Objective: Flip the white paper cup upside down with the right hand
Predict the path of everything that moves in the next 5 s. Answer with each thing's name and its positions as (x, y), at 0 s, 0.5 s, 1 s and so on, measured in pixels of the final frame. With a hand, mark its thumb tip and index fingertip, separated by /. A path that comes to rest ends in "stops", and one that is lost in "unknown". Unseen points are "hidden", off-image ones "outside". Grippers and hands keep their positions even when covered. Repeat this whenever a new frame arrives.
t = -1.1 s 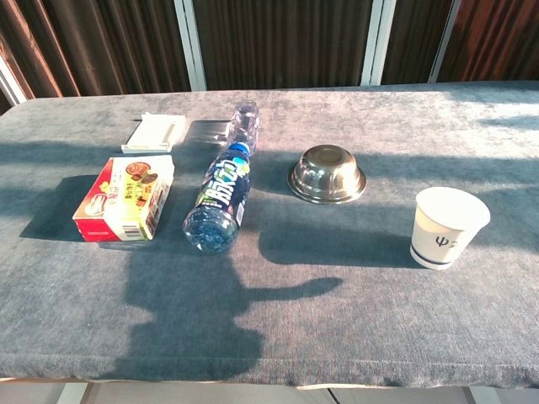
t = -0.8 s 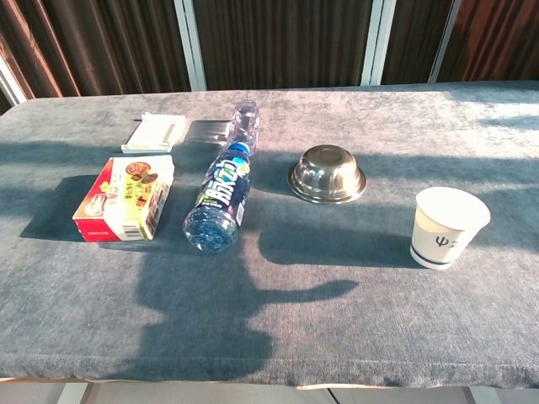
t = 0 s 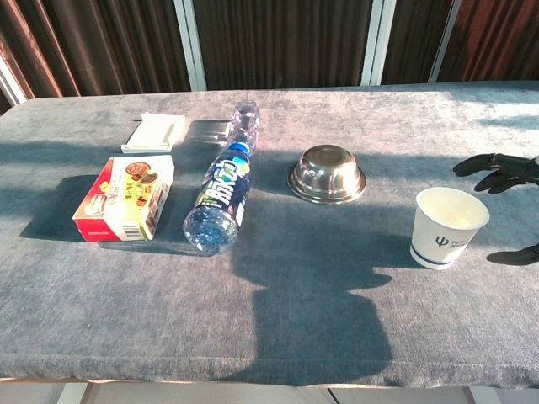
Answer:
white paper cup: (446, 227) (443, 222) (441, 206) (423, 207) (412, 213) (406, 220) (402, 221) (399, 209) (390, 206) (390, 220) (388, 228)
right robot hand: (488, 258)/(456, 173) (447, 249)/(425, 186) (443, 234)/(429, 175) (438, 232)/(404, 186) (431, 236)/(377, 159) (434, 237)/(390, 156) (420, 235)/(405, 195) (417, 216)/(397, 181) (406, 197)/(375, 179) (403, 206)/(365, 190) (404, 194)/(346, 167)

